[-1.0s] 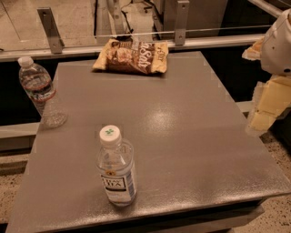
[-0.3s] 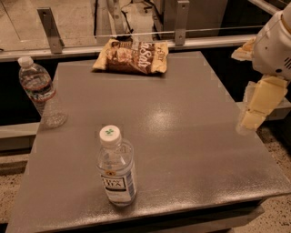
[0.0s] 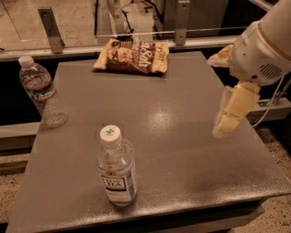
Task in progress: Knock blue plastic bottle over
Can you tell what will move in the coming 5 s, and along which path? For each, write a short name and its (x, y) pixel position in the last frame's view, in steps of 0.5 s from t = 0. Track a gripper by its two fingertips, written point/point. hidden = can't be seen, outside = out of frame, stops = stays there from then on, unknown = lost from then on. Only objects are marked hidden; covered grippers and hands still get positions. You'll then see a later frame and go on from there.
clear tea bottle with blue and white label: (117, 170) (117, 170) (117, 170) (117, 170) (117, 170) (115, 170) (109, 169) (103, 168) (105, 158) (122, 141) (142, 136)
robot gripper with yellow fingers: (208, 62)/(218, 135) (175, 75)/(187, 148) (148, 90)/(162, 163) (145, 88)/(159, 163) (130, 97)/(147, 177) (111, 111)/(128, 192) (98, 126)/(108, 196) (84, 141)/(89, 199) (84, 137)/(85, 185) (101, 122)/(104, 168) (121, 118)/(127, 162)

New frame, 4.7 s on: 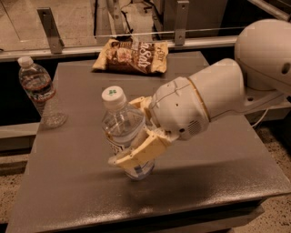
clear tea bottle with blue and white label: (128, 136) (149, 136) (170, 135) (192, 133) (196, 128) (190, 122) (183, 120) (169, 116) (167, 99) (169, 80) (169, 78)
robot gripper with yellow fingers: (107, 116)/(110, 162) (128, 119)/(135, 162) (150, 118)/(157, 159) (172, 116)/(179, 153) (176, 111)/(183, 145) (170, 107)/(176, 139) (164, 101)/(171, 139) (167, 91)/(178, 147) (172, 88)/(186, 153) (180, 88)/(196, 159) (202, 79)/(226, 163)

